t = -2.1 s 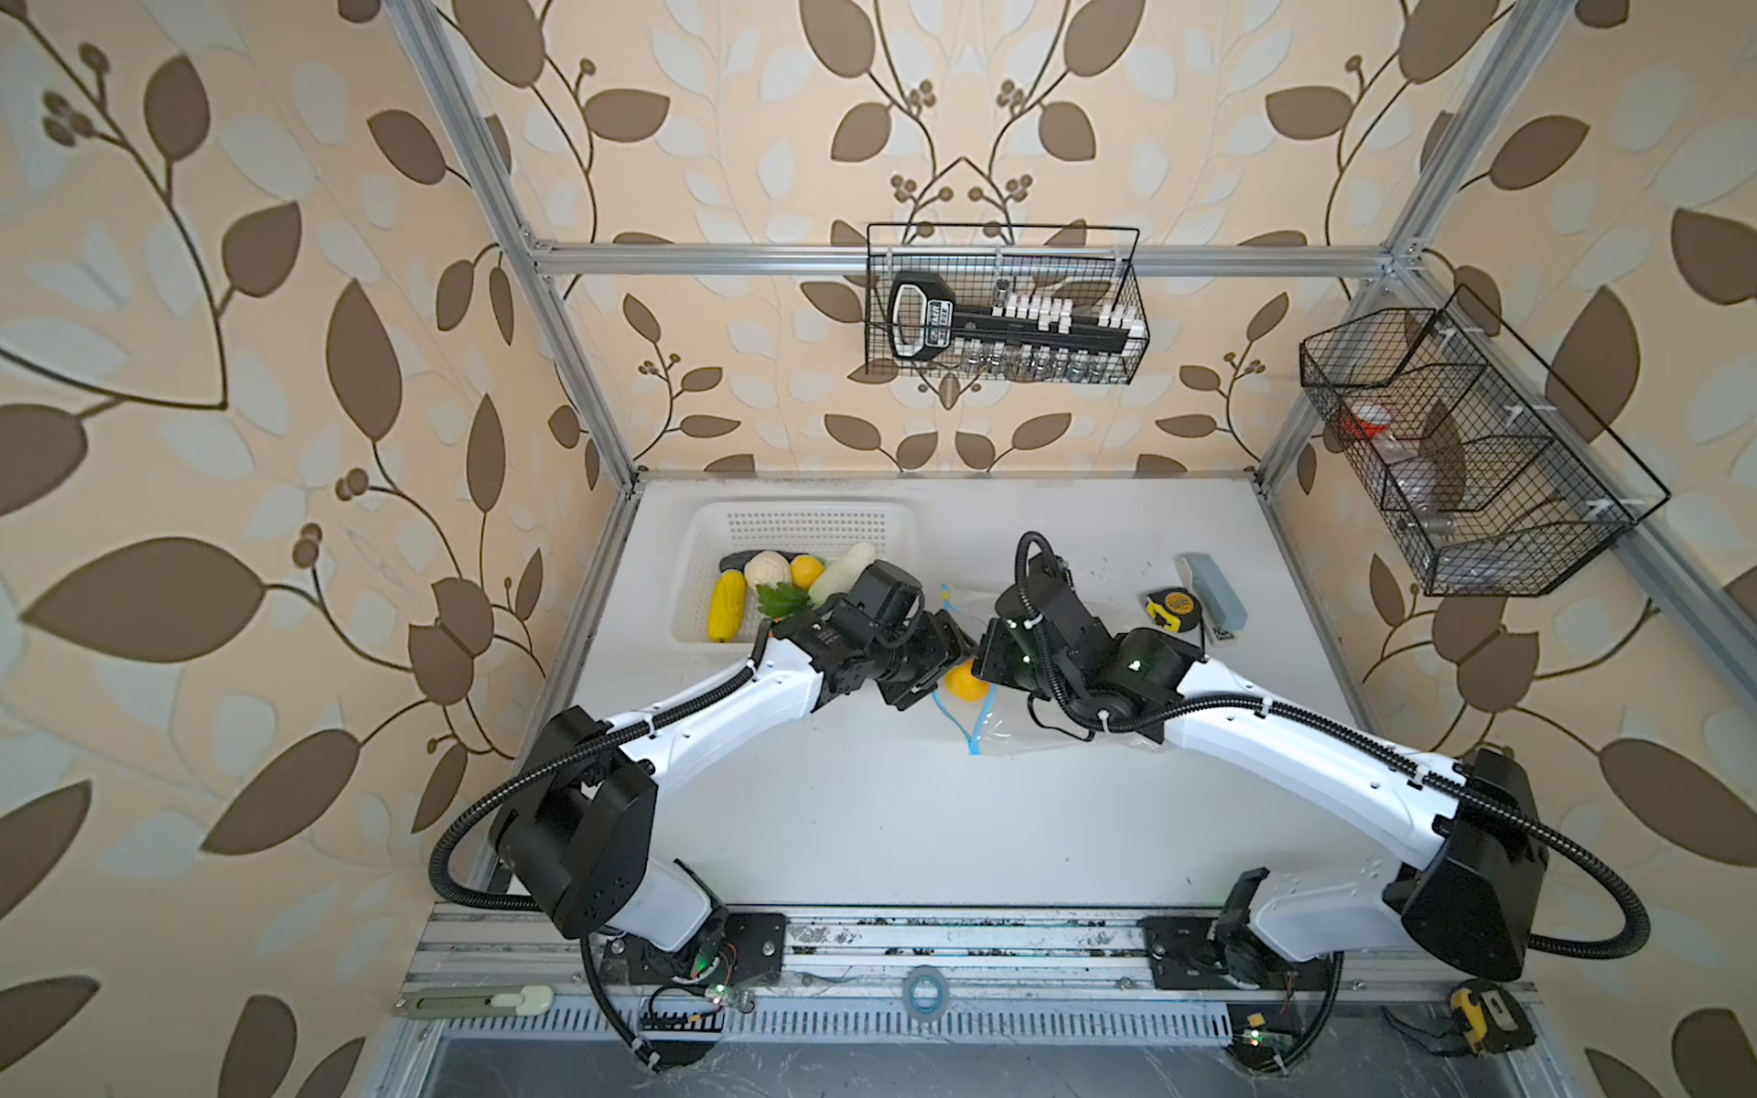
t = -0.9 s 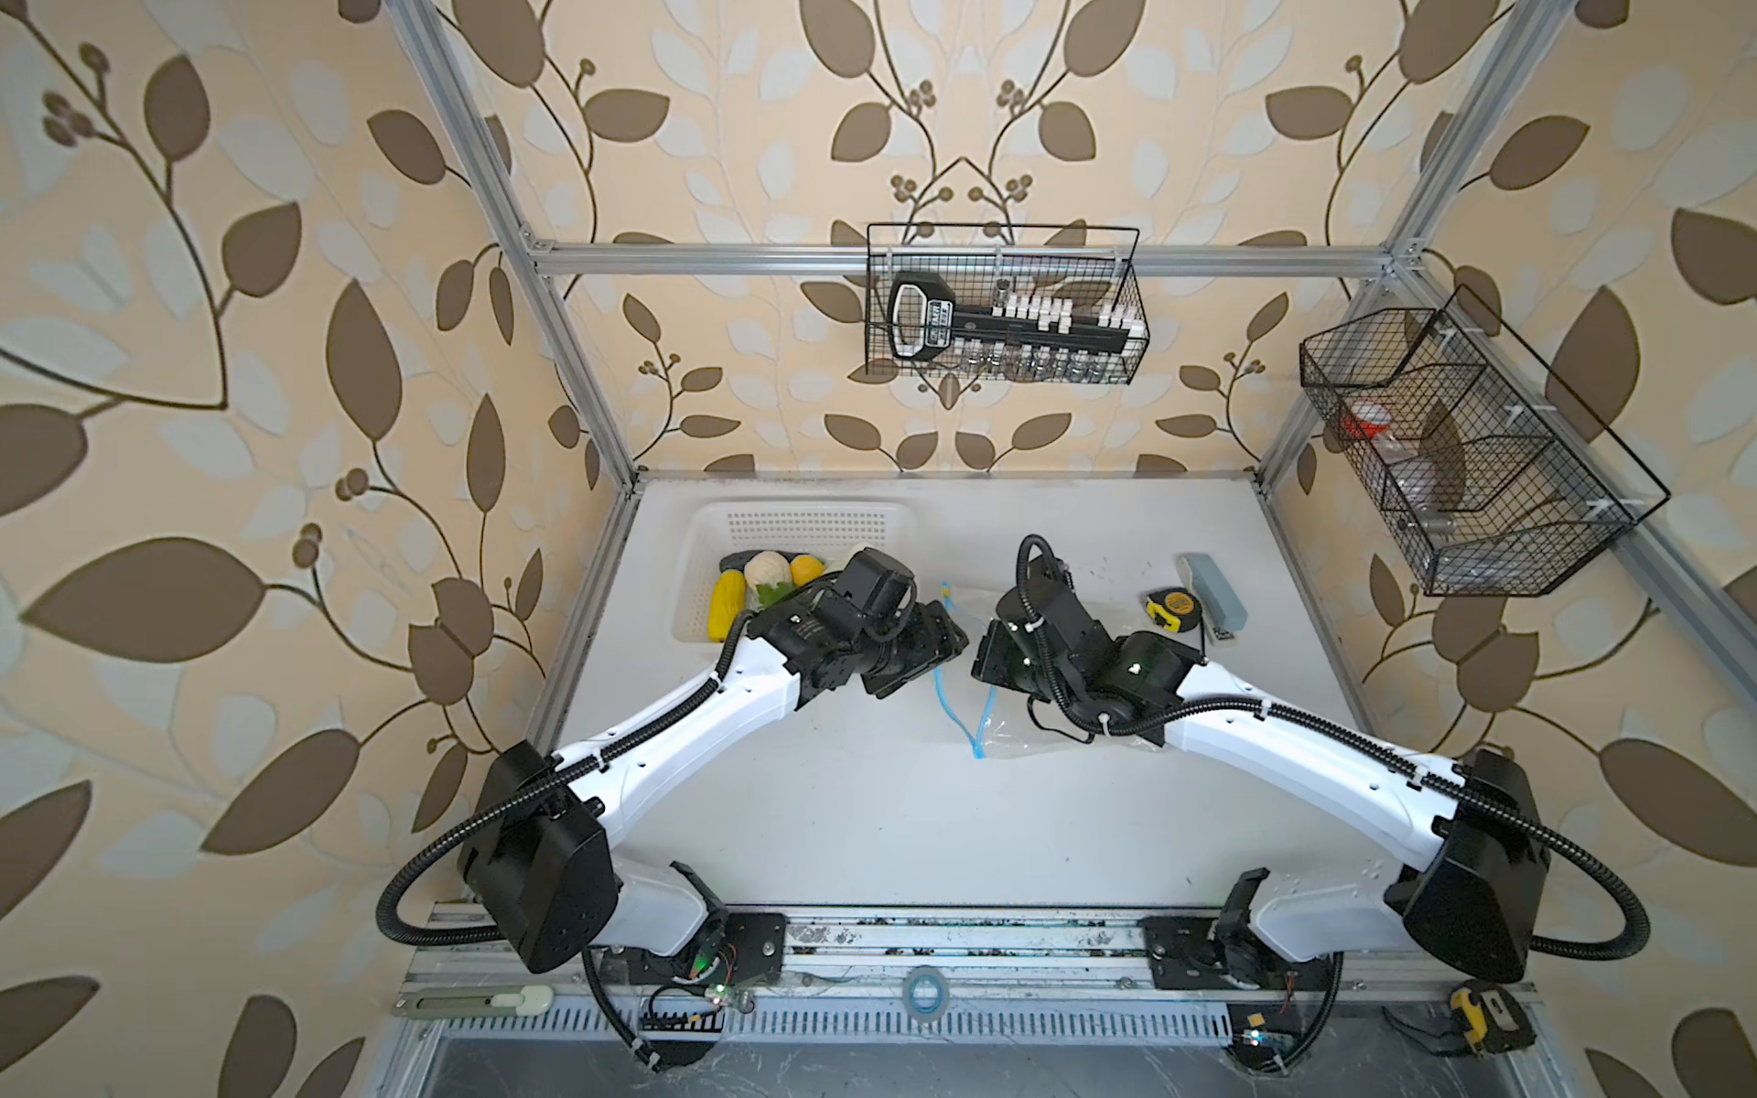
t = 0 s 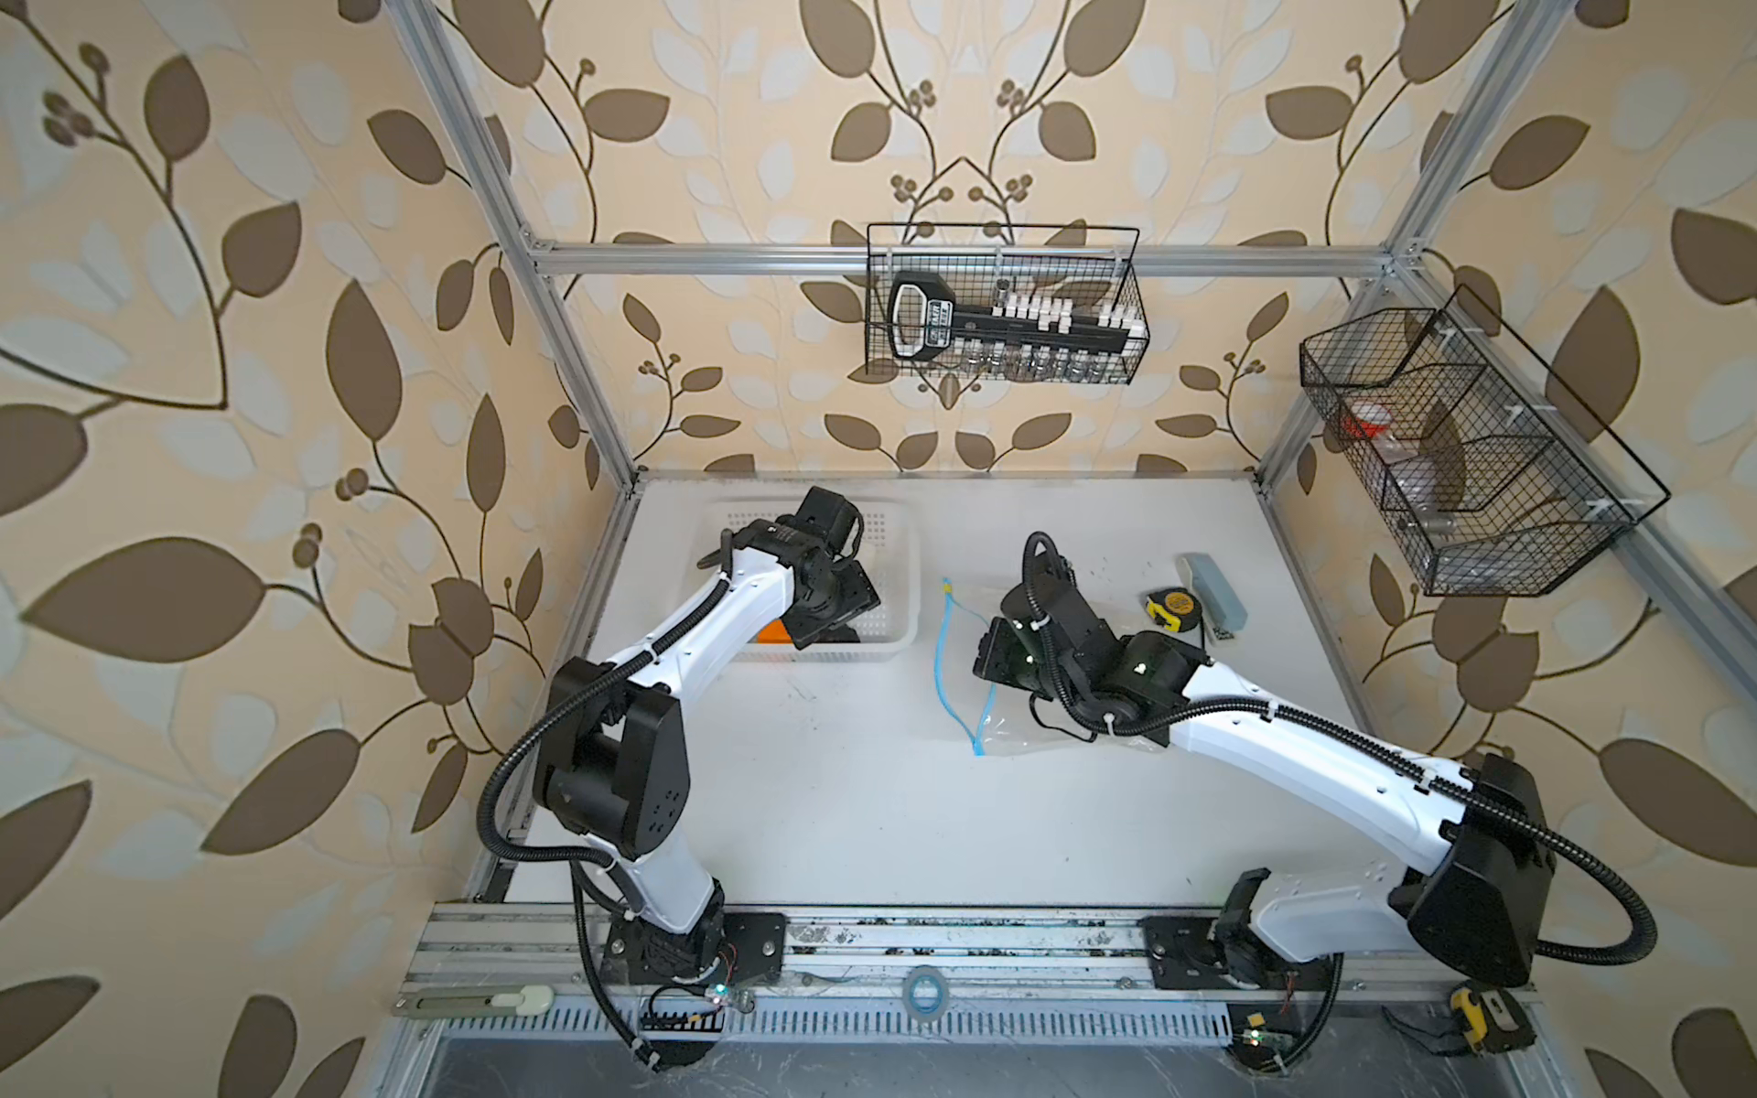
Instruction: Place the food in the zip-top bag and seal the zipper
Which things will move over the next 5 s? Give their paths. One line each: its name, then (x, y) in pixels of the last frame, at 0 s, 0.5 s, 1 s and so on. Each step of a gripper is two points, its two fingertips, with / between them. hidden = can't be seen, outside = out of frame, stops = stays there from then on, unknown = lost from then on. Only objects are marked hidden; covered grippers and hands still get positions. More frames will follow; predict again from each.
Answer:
dark avocado: (837, 631) (837, 634) (844, 643) (851, 647) (857, 650) (858, 649) (852, 642) (846, 630) (851, 621) (896, 632) (935, 654)
robot's left gripper: (817, 631)/(863, 604) (816, 635)/(859, 613) (818, 645)/(860, 625) (823, 656)/(864, 636) (835, 657)/(871, 640) (836, 657)/(867, 642) (829, 641)/(861, 625) (820, 622)/(853, 605) (821, 618)/(854, 602) (860, 613)/(893, 594) (922, 655)/(959, 641)

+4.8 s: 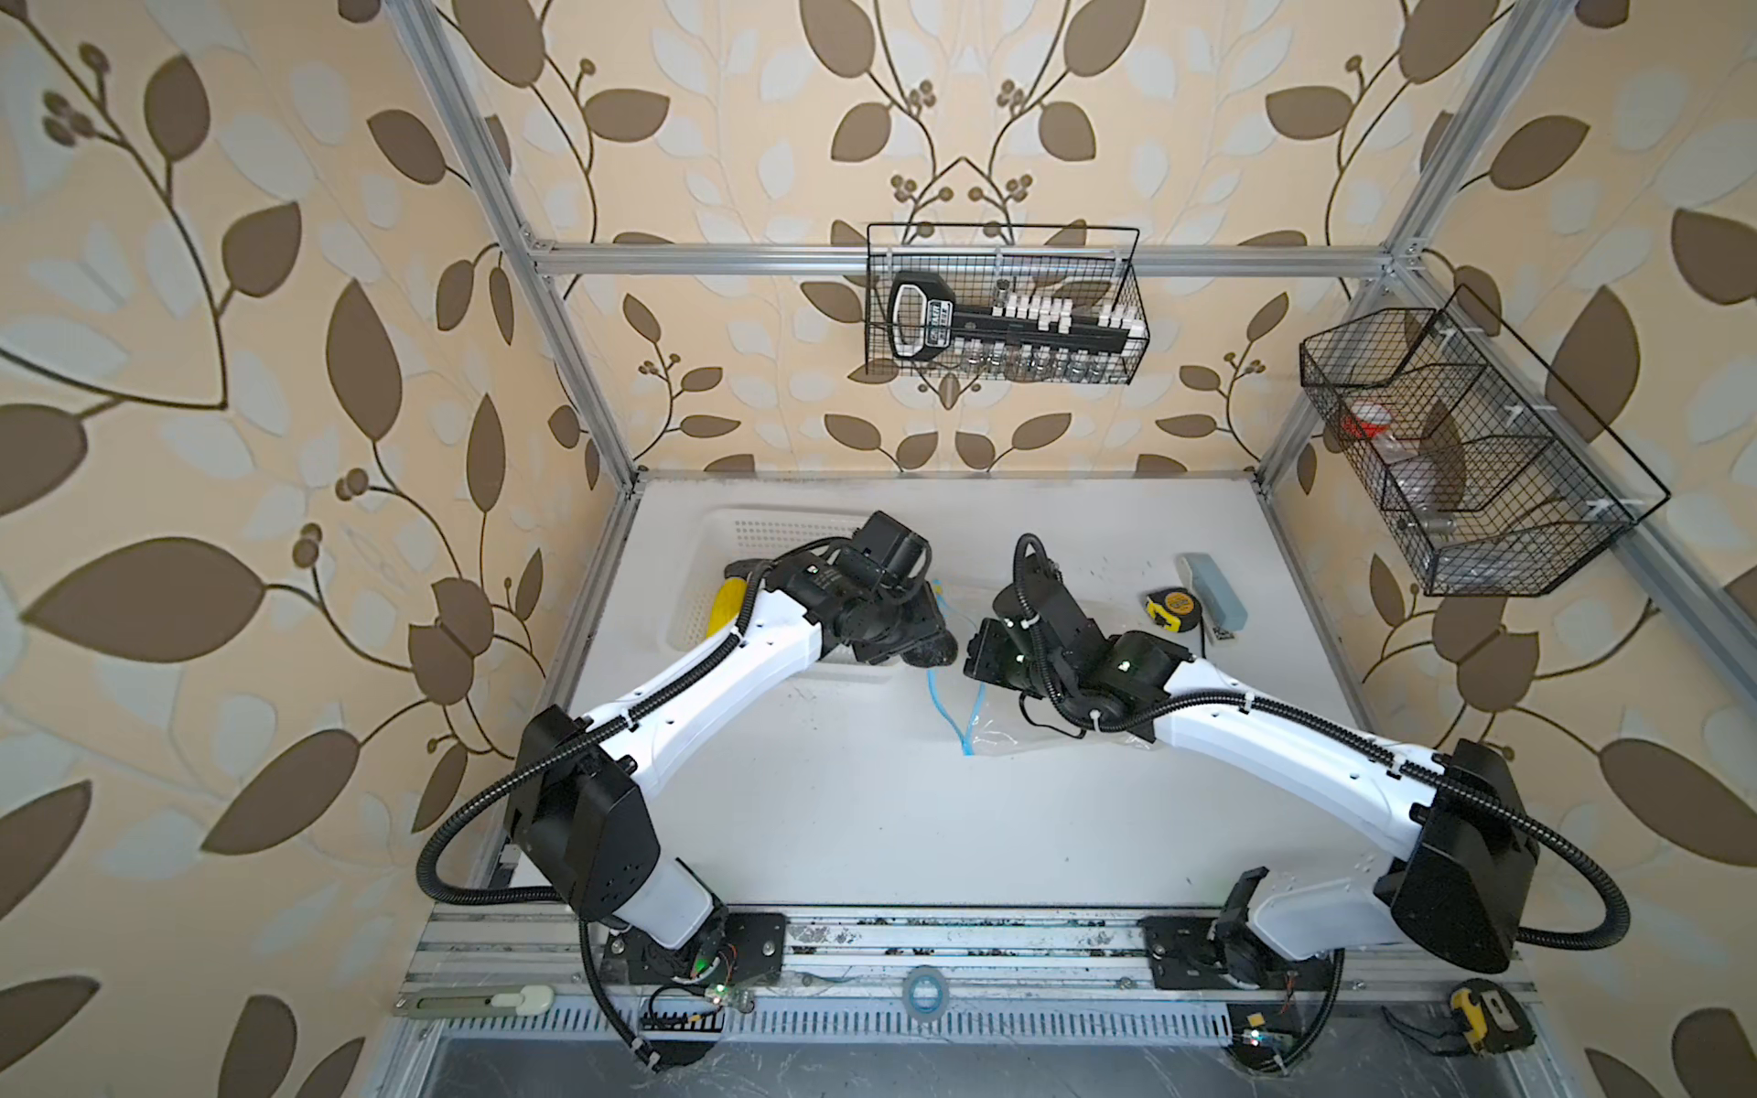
clear zip-top bag with blue zipper: (1035, 675) (1035, 675) (1034, 674) (1032, 671) (1038, 667) (1050, 662) (1060, 659) (1060, 659) (1060, 659) (1064, 658) (1080, 649)
dark avocado: (931, 648) (941, 661) (948, 678) (975, 695) (1004, 697) (1034, 693) (1073, 692) (1073, 692) (1074, 692) (1078, 691) (1090, 688)
robot's left gripper: (904, 638)/(940, 622) (925, 659)/(960, 645) (922, 666)/(961, 651) (918, 667)/(964, 650) (918, 665)/(963, 649) (907, 665)/(952, 653) (931, 663)/(957, 656) (934, 664)/(954, 659) (938, 662)/(940, 662) (947, 661)/(948, 660) (998, 646)/(999, 646)
robot's right gripper: (971, 646)/(972, 647) (972, 643)/(973, 644) (972, 643)/(973, 644) (972, 643)/(973, 644) (975, 641)/(976, 641) (1007, 615)/(1008, 616) (1017, 607)/(1018, 608) (1018, 607)/(1019, 607) (1016, 608)/(1017, 609) (1024, 606)/(1025, 606) (1067, 589)/(1068, 590)

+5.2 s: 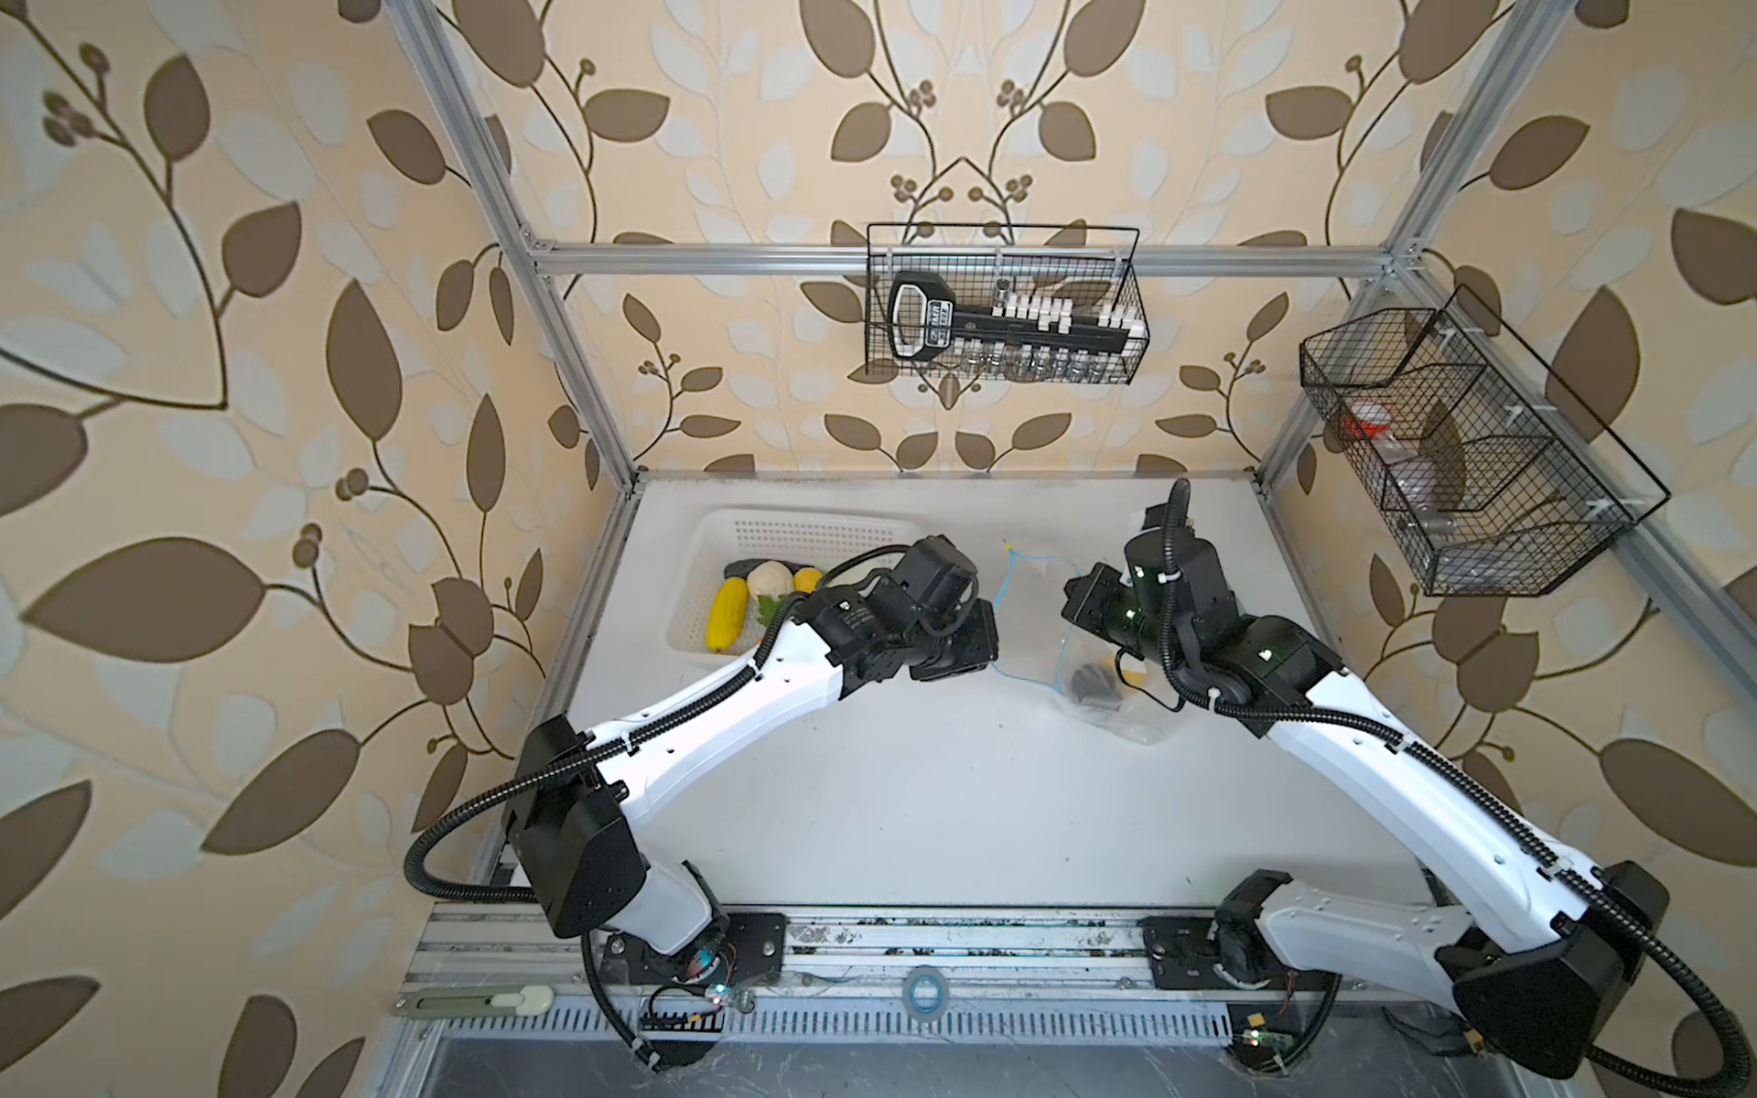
robot's left gripper: (992, 646)/(994, 645) (885, 614)/(933, 620) (815, 575)/(861, 590) (828, 577)/(862, 592) (811, 594)/(842, 605) (817, 595)/(850, 606) (829, 604)/(863, 613) (841, 607)/(878, 615) stops
robot's right gripper: (1069, 586)/(1070, 587) (1057, 605)/(1059, 606) (1041, 606)/(1042, 606) (1030, 619)/(1031, 620) stops

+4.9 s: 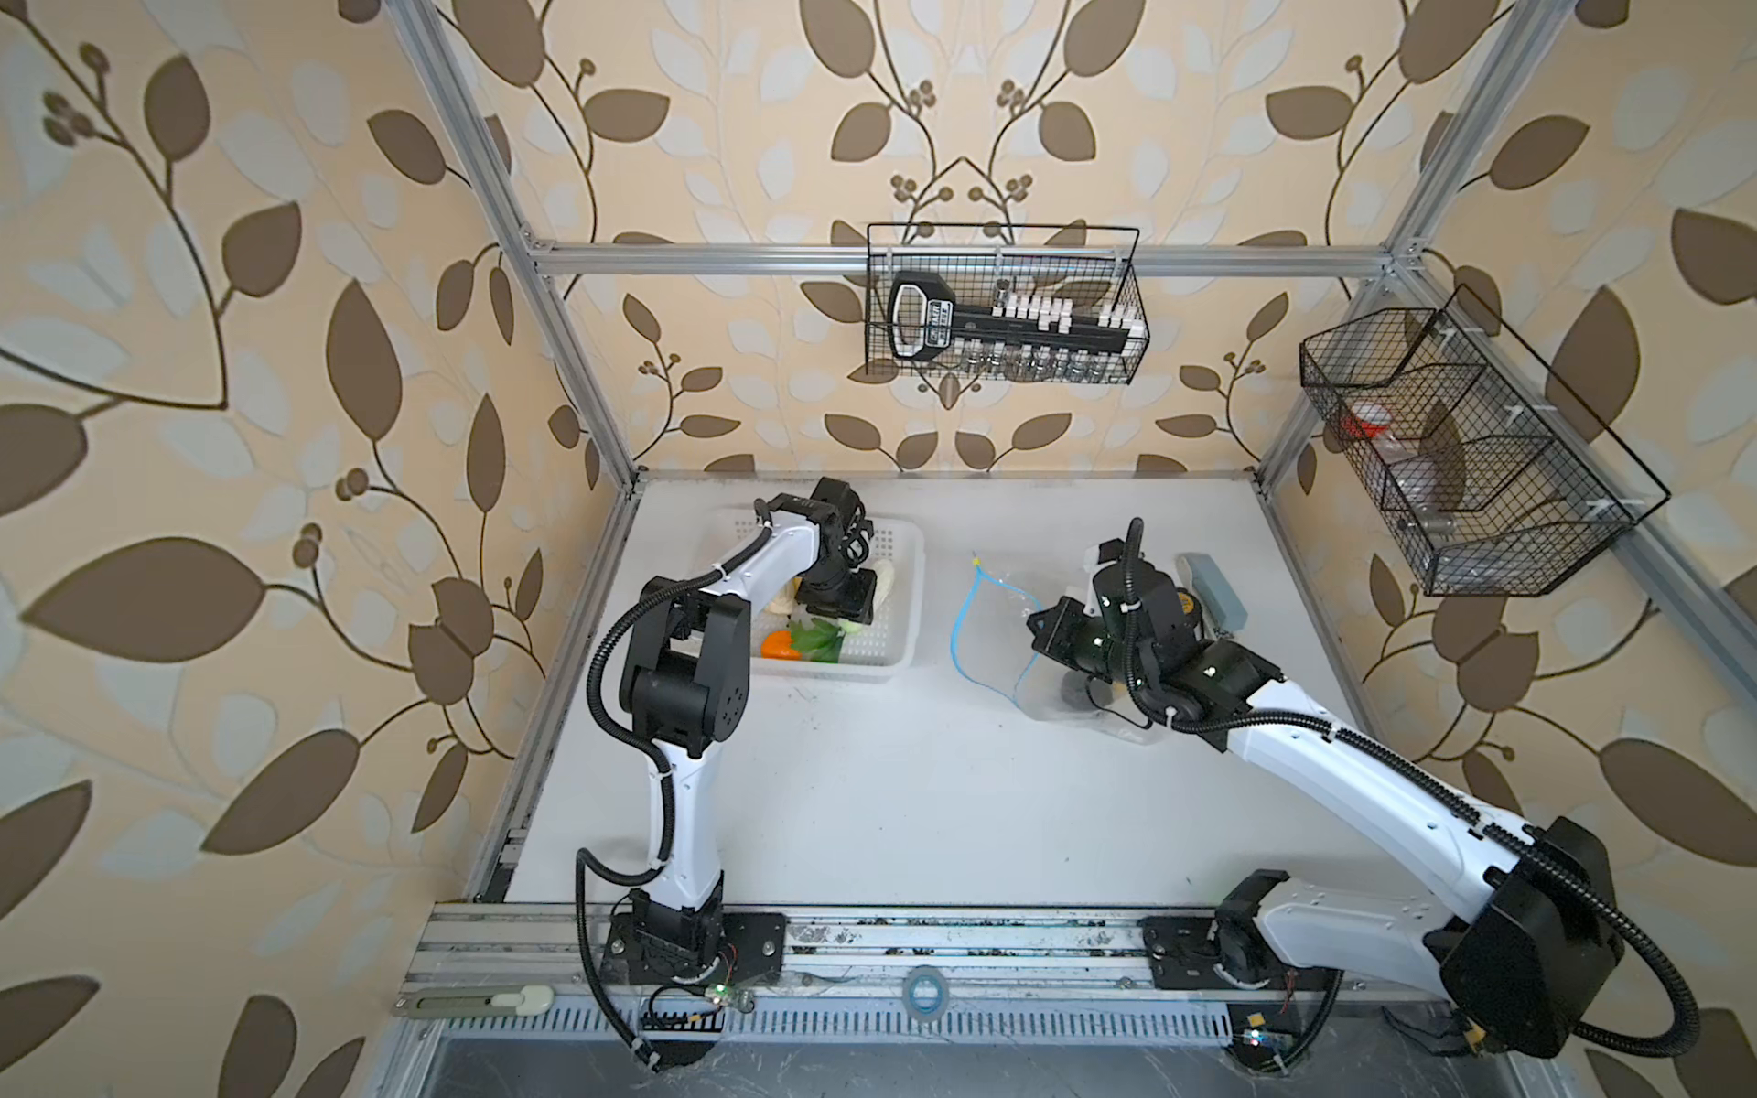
clear zip-top bag with blue zipper: (1057, 648) (1050, 650) (1042, 653) (1038, 651) (1032, 654) (1028, 657) stops
white radish with green leaves: (843, 604) (840, 599) (864, 620) (879, 632) (894, 634) (903, 643) (914, 645) (920, 645) (933, 640) stops
robot's left gripper: (846, 617)/(871, 621) (836, 608)/(861, 615) (853, 626)/(878, 640) (861, 642)/(886, 661) (875, 643)/(900, 663) (885, 655)/(909, 675) (895, 653)/(919, 672) (901, 651)/(925, 671) (917, 646)/(941, 665) stops
robot's right gripper: (1031, 621)/(1032, 621) (1025, 624)/(1026, 625) (1015, 633)/(1016, 633) (1017, 627)/(1018, 627) (1001, 623)/(1002, 623) (989, 609)/(991, 609) (978, 620)/(979, 620) stops

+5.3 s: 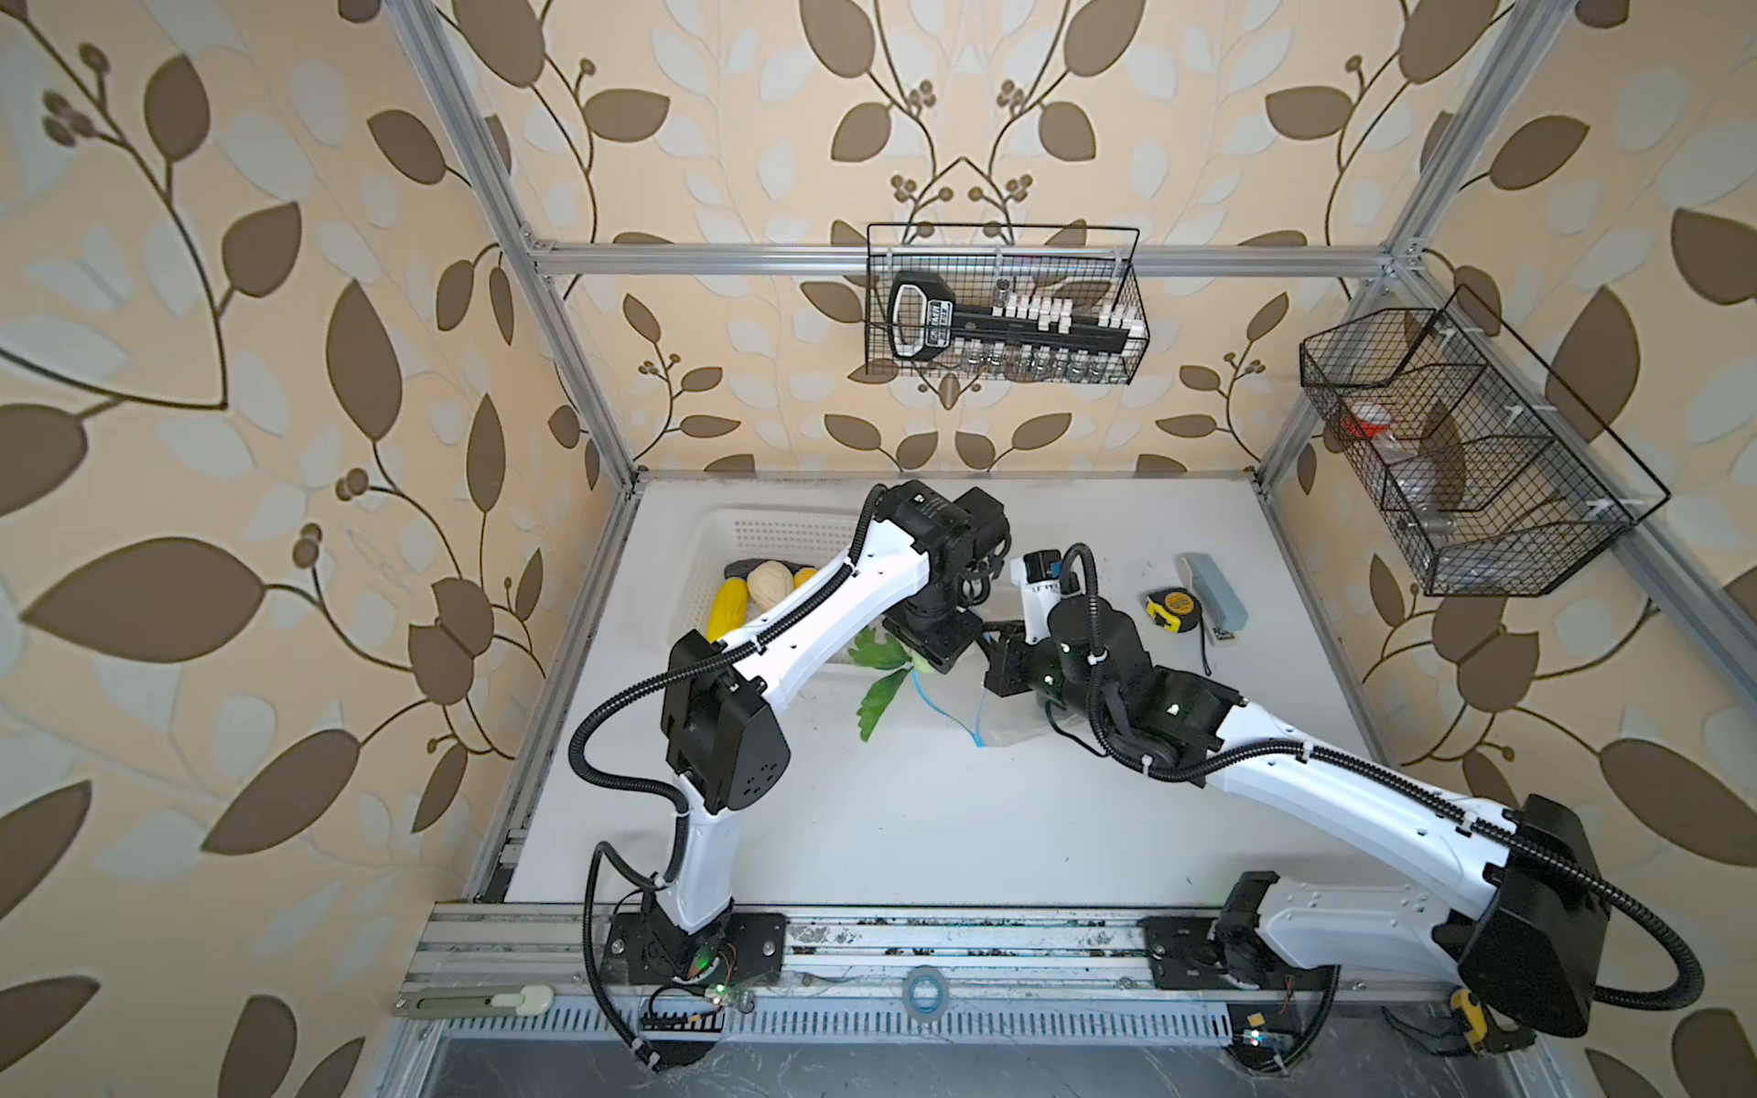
clear zip-top bag with blue zipper: (1019, 664) (1019, 667) (1019, 667) (1024, 662) (1025, 662) (1027, 662) (1027, 662) (1036, 657) (1047, 642) (1054, 627) (1050, 617)
dark avocado: (1071, 692) hidden hidden hidden hidden hidden hidden hidden hidden hidden (1032, 657)
white radish with green leaves: (936, 640) (999, 705) (999, 708) (1010, 700) (1013, 700) (1013, 702) (1013, 703) (1024, 698) (1039, 683) stops
robot's left gripper: (919, 648)/(948, 671) (920, 651)/(949, 674) (910, 665)/(938, 688) (892, 661)/(923, 674) (925, 663)/(942, 669) (911, 648)/(931, 654) (927, 654)/(931, 656) (937, 653)/(938, 653) (964, 624)/(965, 624) (983, 595)/(984, 595) (990, 581)/(991, 581)
robot's right gripper: (974, 631)/(975, 631) (974, 631)/(976, 631) (978, 628)/(979, 628) (991, 616)/(992, 616) (991, 617)/(992, 617) (992, 619)/(994, 619) (992, 620)/(994, 620) (999, 613)/(1000, 613) (1023, 587)/(1025, 586) (1045, 567)/(1046, 567) (1060, 557)/(1061, 557)

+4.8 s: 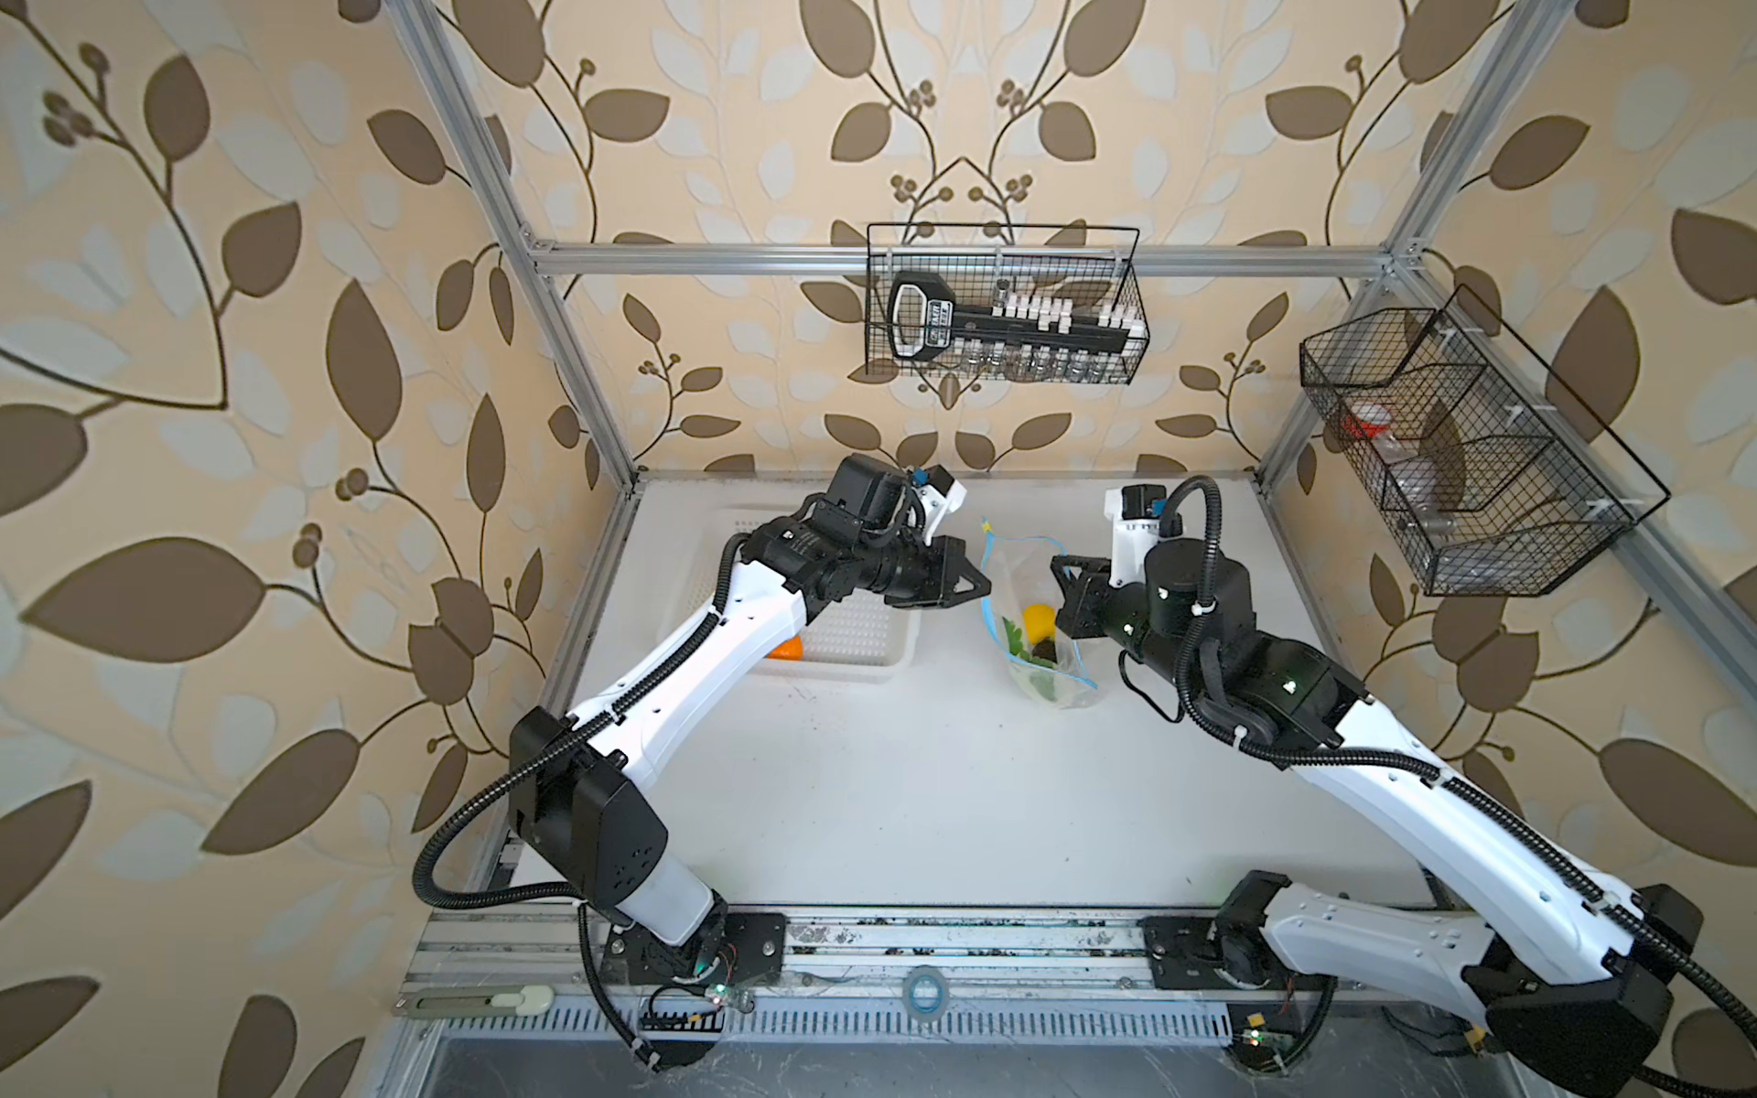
clear zip-top bag with blue zipper: (1054, 620) (1043, 612) (1043, 609) (1131, 604) (1093, 656) (1054, 661) (1040, 656) stops
yellow-orange round fruit: (1038, 623) (983, 626) (975, 634) (1134, 607) hidden hidden hidden hidden hidden hidden hidden
dark avocado: (1046, 653) (1010, 662) (991, 670) (1120, 640) (1126, 675) hidden hidden hidden hidden hidden hidden
white radish with green leaves: (1049, 667) (1024, 673) (1019, 678) (1128, 653) (1098, 705) (1066, 705) stops
robot's left gripper: (988, 588)/(989, 588) (989, 576)/(990, 575) (1021, 574)/(1022, 574) (1066, 571)/(1067, 571) (1019, 628)/(1020, 627) (965, 632)/(967, 631) (947, 644)/(952, 642) (939, 640)/(947, 639) (895, 635)/(935, 629) (817, 599)/(867, 589) (766, 632)/(817, 619)
robot's right gripper: (1054, 562)/(1056, 562) (1059, 556)/(1061, 556) (1086, 549)/(1088, 549) (1157, 548)/(1158, 548) (1087, 595)/(1088, 595) (1031, 605)/(1033, 605) (1008, 596)/(1010, 596) (991, 600)/(993, 600) stops

